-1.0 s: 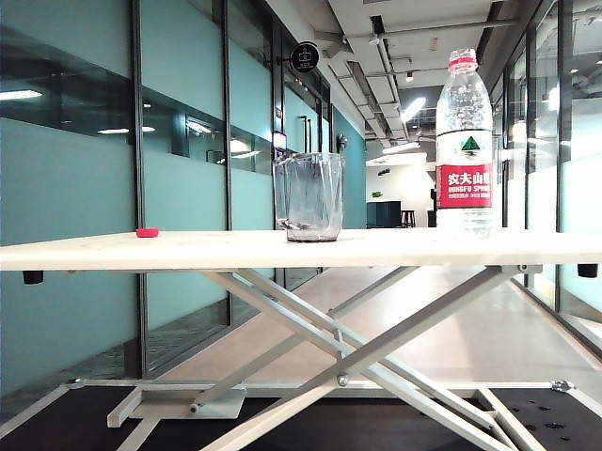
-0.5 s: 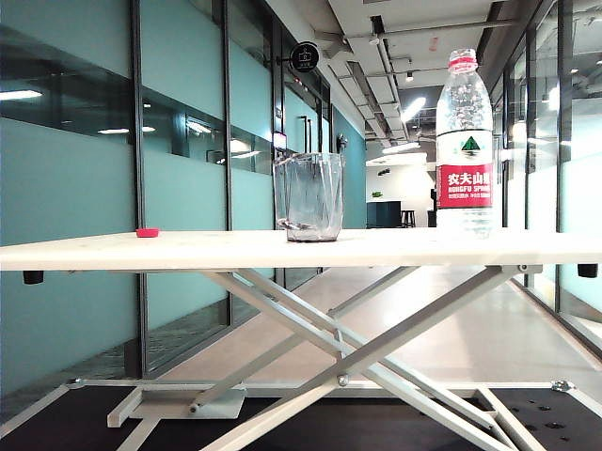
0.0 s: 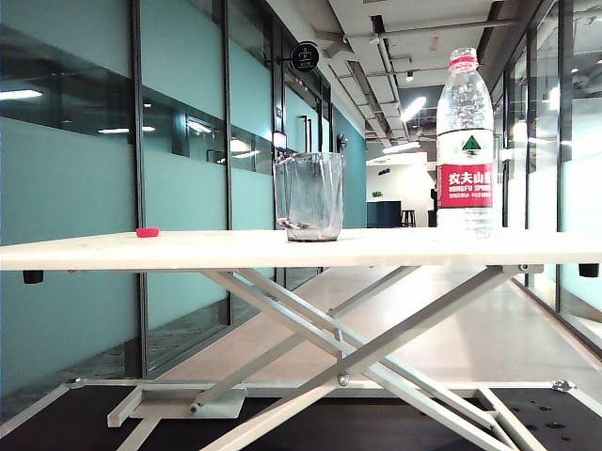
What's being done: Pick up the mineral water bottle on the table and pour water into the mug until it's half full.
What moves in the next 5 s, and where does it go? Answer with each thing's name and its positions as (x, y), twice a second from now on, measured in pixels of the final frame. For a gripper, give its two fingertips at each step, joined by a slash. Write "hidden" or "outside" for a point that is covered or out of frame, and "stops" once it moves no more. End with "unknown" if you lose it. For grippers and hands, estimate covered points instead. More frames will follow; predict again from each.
clear water bottle with red label: (465, 147) (465, 147) (465, 147) (465, 147) (467, 147) (441, 131) (424, 120) (414, 121) (430, 124) (429, 122) (430, 119)
robot's right gripper: outside (562, 68)/outside (467, 153)/(525, 157) (436, 184)/(485, 188) (433, 177)/(461, 179) (423, 166)/(440, 160) (424, 155)/(437, 140) (423, 149)/(427, 128) (442, 147)/(439, 126) (444, 139)/(439, 118) (445, 135)/(440, 113)

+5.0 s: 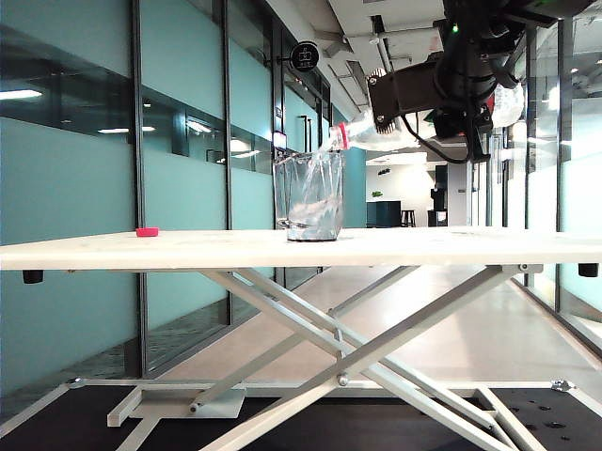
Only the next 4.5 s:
clear water bottle with red label: (430, 119) (427, 122) (422, 128) (425, 148) stops
robot's right gripper: (445, 135)/(440, 113) (439, 145)/(438, 124) (409, 157)/(428, 153) (388, 176)/(427, 178) (400, 152)/(453, 155) (498, 62)/(550, 70) outside outside outside outside

